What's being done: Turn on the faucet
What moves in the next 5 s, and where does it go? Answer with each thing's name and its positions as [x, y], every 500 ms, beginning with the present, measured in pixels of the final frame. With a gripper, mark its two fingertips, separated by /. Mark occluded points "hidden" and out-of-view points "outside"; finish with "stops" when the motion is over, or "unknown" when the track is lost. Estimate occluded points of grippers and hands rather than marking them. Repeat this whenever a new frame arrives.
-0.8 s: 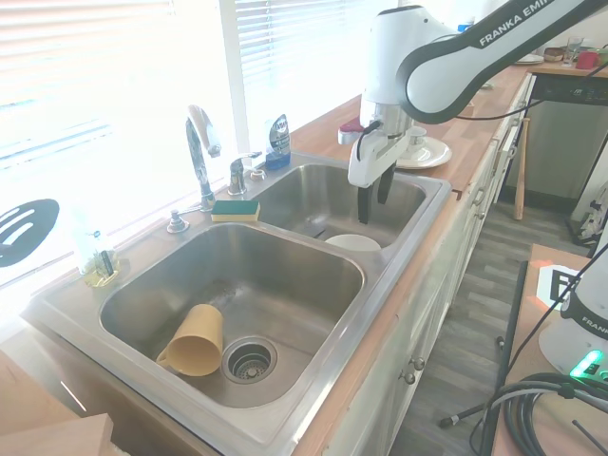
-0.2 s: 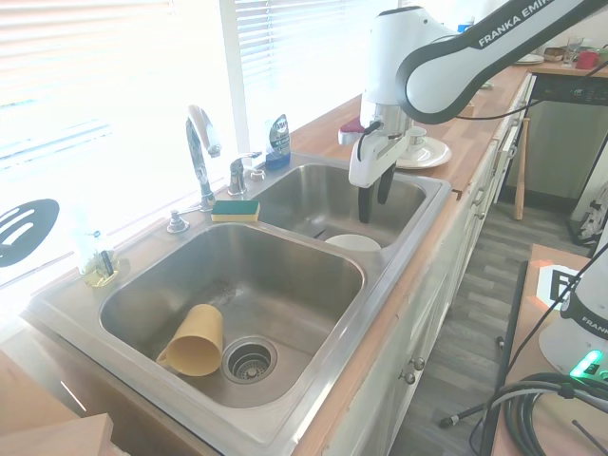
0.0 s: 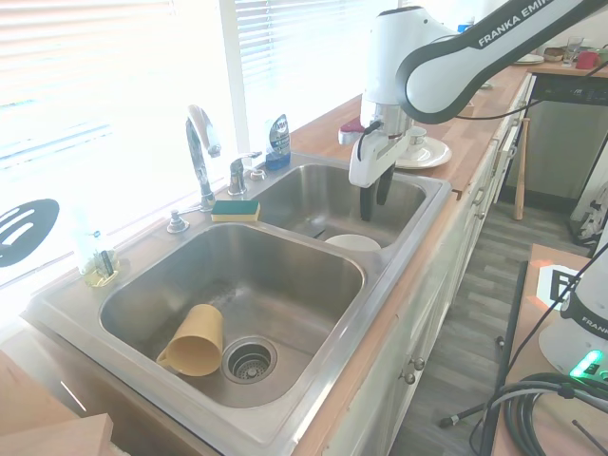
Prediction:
gripper: [382, 204]/[368, 222] [380, 207]/[370, 219] [378, 210]/[372, 217] [331, 200]/[331, 200] [283, 181]/[283, 181] [270, 183]/[270, 183] [249, 171]/[249, 171] [241, 158]/[241, 158] [241, 148]/[241, 148] [258, 171]/[258, 171] [281, 196]/[281, 196]

